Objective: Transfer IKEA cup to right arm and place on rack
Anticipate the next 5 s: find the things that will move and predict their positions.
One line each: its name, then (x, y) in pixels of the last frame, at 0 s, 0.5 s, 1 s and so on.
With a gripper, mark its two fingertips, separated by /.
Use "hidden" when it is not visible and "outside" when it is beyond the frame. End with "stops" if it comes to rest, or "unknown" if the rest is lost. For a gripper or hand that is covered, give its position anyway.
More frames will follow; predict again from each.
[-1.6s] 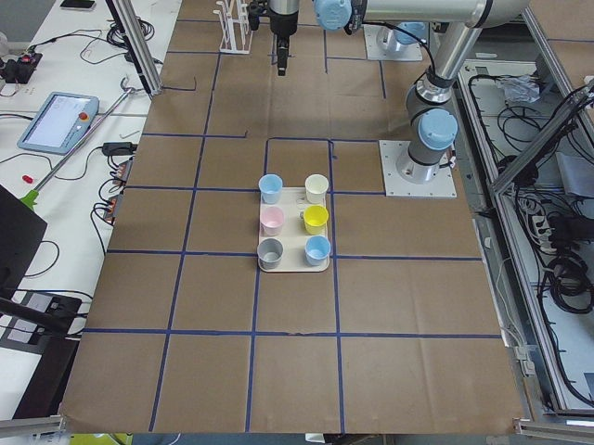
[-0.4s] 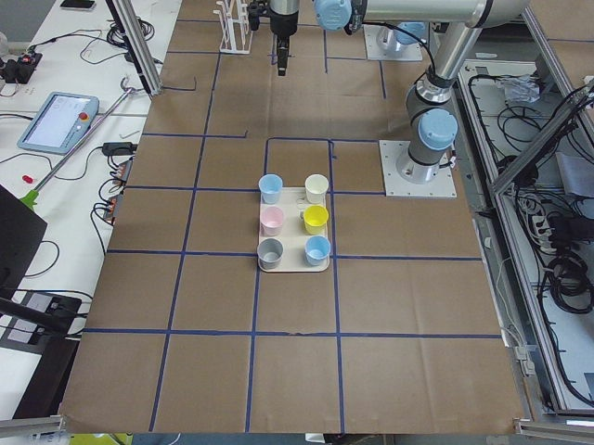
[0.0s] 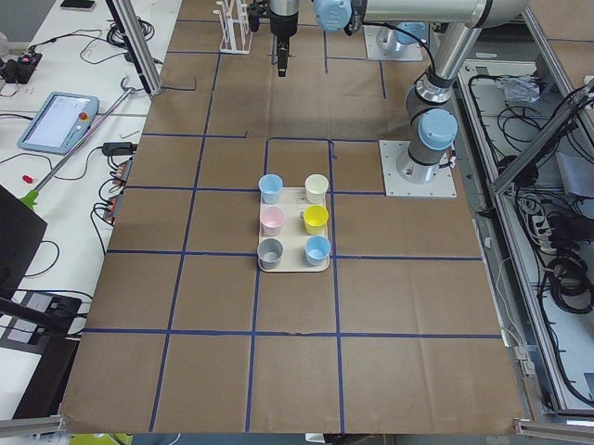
light blue cup: (270, 188) (270, 188) (270, 188) (270, 188) (270, 188) (270, 188) (270, 188) (269, 186) (266, 179) (262, 173) (256, 146)
robot's left gripper: (282, 77)/(283, 58) (278, 87)/(282, 68) (277, 125)/(280, 103) (282, 146)/(284, 123) (281, 165)/(282, 143) (276, 178)/(277, 156) (275, 187)/(276, 166) (274, 190)/(275, 170) (271, 184)/(272, 178) (264, 171)/(264, 170) (256, 130)/(257, 130)
robot's right gripper: outside outside outside outside outside outside outside (296, 4)/outside (276, 4)/outside (270, 5)/(277, 8) (274, 1)/(282, 12)

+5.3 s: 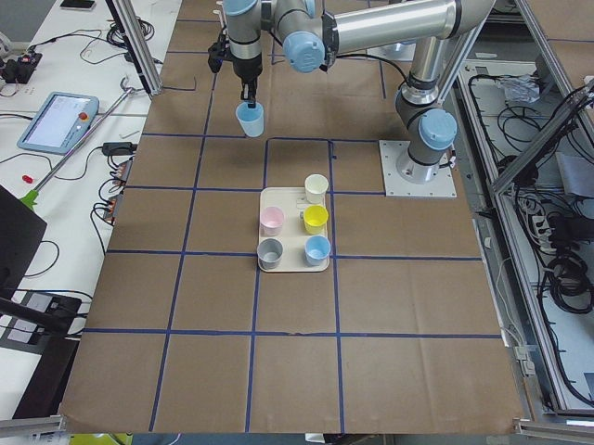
light blue cup: (251, 119) (240, 86) (230, 53) (241, 40) (262, 35) (276, 33) (278, 33) stops
robot's left gripper: (253, 107)/(253, 107) (249, 73)/(249, 73) (235, 43)/(235, 42) (247, 29)/(248, 29) (275, 26)/(276, 25) (290, 30)/(291, 29) stops
robot's right gripper: outside/(285, 15) outside/(291, 13) outside/(297, 16) outside/(298, 19) (289, 7)/(301, 28) (288, 8)/(300, 29) (286, 9)/(298, 29) (282, 17)/(295, 36) (276, 21)/(290, 40) (272, 24)/(286, 42) (271, 26)/(284, 43)

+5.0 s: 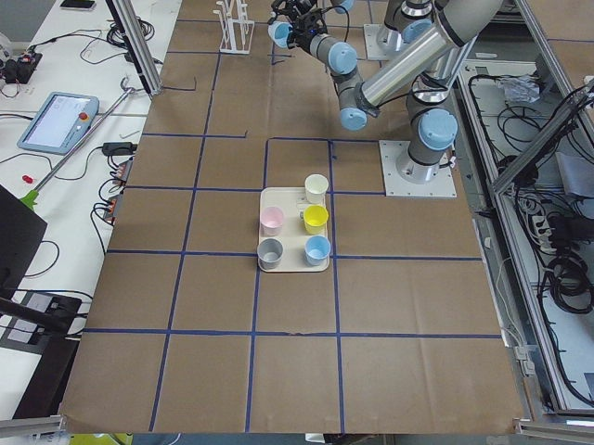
light blue cup: (280, 34) (280, 34) (280, 34) (268, 27) (252, 17) hidden hidden hidden hidden (214, 2) (215, 3)
robot's left gripper: (291, 30)/(292, 29) (290, 29)/(291, 28) (281, 32)/(296, 23) (270, 41)/(290, 27) (251, 64)/(265, 45) (253, 81)/(258, 61) (284, 84)/(284, 65) (293, 86)/(291, 67) (306, 119)/(304, 98) (322, 145)/(319, 123) (320, 159)/(318, 138)
robot's right gripper: (271, 26)/(284, 43) (272, 29)/(282, 42) (272, 28)/(282, 42) (265, 24)/(276, 38) (244, 9)/(253, 23) outside outside outside outside outside (209, 1)/outside

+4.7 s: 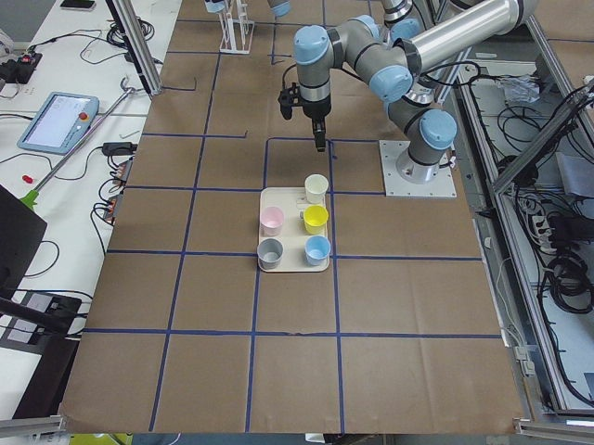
light blue cup: (214, 2) (215, 5) (217, 8) (218, 13) (219, 19) stops
cream cup: (316, 188) (316, 188) (316, 188) (316, 189) (316, 189) (303, 170) (283, 142) (261, 110) (241, 75) (242, 53) (242, 31)
robot's left gripper: (321, 150)/(319, 129) (320, 167)/(319, 146) (319, 180)/(319, 160) (316, 186)/(317, 166) (316, 188)/(316, 173) (308, 176)/(308, 176) (292, 148)/(292, 148) (264, 99)/(264, 99) (241, 61)/(241, 60) (231, 21)/(232, 20) (243, 13)/(243, 12)
robot's right gripper: outside (210, 3)/outside (209, 5)/outside (209, 5)/outside outside outside outside outside/(249, 5) outside/(259, 13) outside/(265, 22) (258, 11)/(270, 33)

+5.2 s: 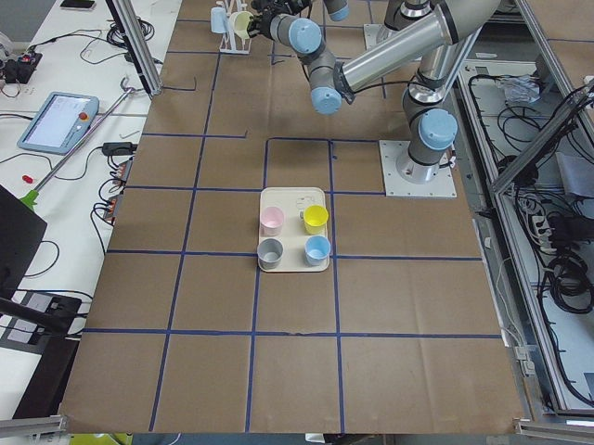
cream cup: (242, 24) (255, 26) (265, 28) (265, 28) (265, 28) (265, 28) (265, 28) (265, 28) (265, 28) (263, 26) hidden
robot's left gripper: (252, 19)/(252, 18) (271, 25)/(271, 25) (276, 25)/(277, 24) (276, 25)/(276, 25) (276, 25)/(276, 25) (275, 26)/(276, 25) (275, 26)/(276, 25) (273, 25)/(277, 24) (264, 31)/(286, 19) (255, 41)/(275, 26) (236, 68)/(250, 47)
robot's right gripper: (259, 14)/(271, 35) (259, 13)/(271, 35) (258, 9)/(271, 31) (259, 10)/(272, 33) (257, 12)/(271, 34) (254, 17)/(268, 39) (254, 20)/(267, 40) (254, 23)/(265, 39) (254, 23)/(264, 39) (247, 19)/(257, 35) outside/(237, 10)

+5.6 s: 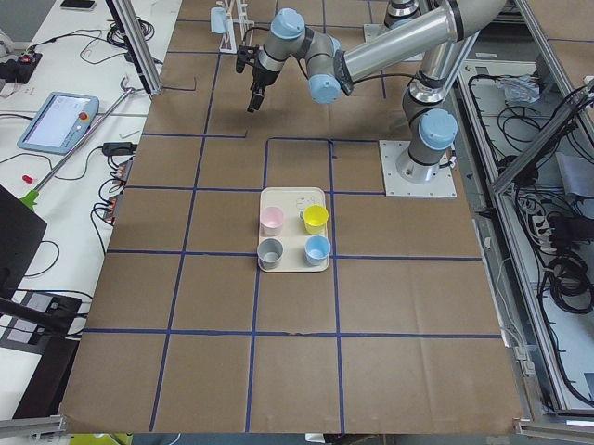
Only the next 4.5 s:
robot's left gripper: (249, 111)/(252, 92) (273, 91)/(273, 73) (284, 83)/(283, 64) stops

